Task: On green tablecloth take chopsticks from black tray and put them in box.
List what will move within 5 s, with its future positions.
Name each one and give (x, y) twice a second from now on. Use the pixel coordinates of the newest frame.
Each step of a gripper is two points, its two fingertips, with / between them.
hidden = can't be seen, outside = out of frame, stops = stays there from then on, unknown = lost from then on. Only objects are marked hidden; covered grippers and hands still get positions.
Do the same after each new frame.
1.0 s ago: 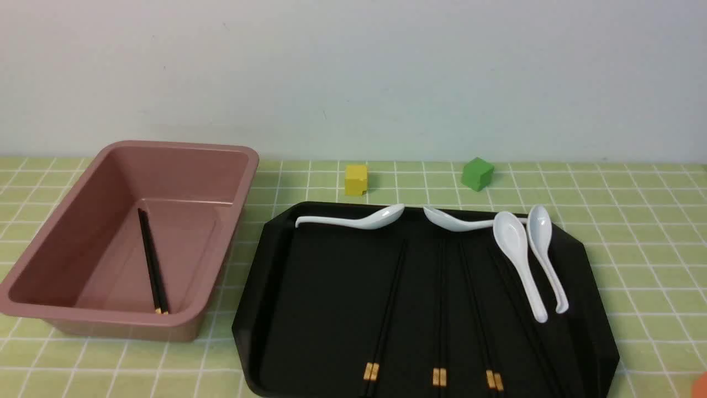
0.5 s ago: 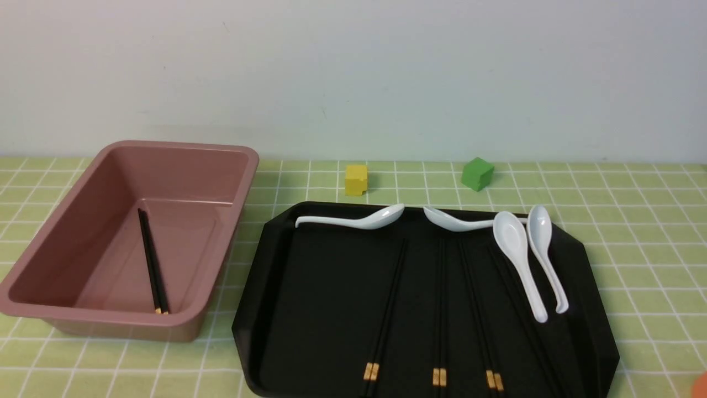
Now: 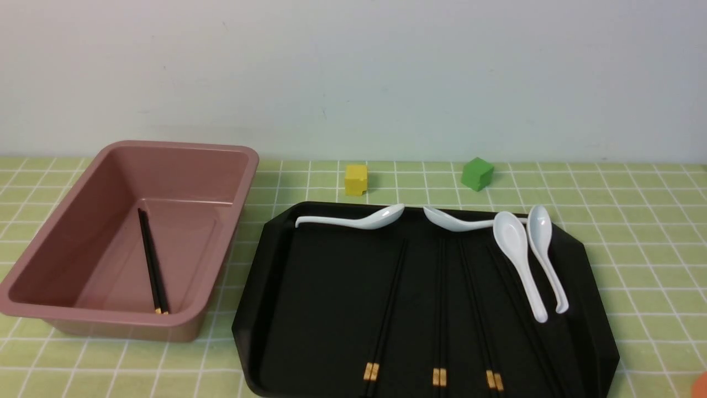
pair of black chopsticks with gold bands: (384, 321) (384, 321) (384, 321) (384, 321) (384, 321) (384, 321) (384, 321) (378, 321) (307, 303) (237, 284) (167, 266)
robot's left gripper: outside outside outside (133, 374)/(134, 372) (209, 388)/(209, 388) (340, 343)/(356, 345) (360, 334)/(393, 341) (371, 337)/(380, 339) (198, 163)/(212, 160) (147, 235)/(158, 231) (151, 287)/(172, 281)

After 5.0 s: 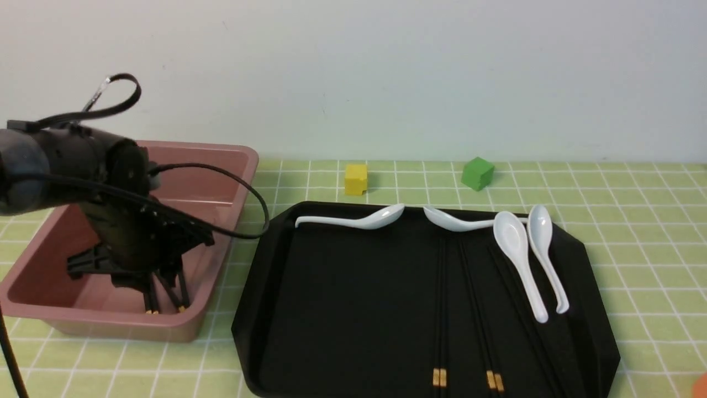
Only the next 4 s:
robot's left gripper: (151, 287)/(172, 281) (76, 263)/(76, 263) (47, 383)/(47, 383) outside outside outside outside stops

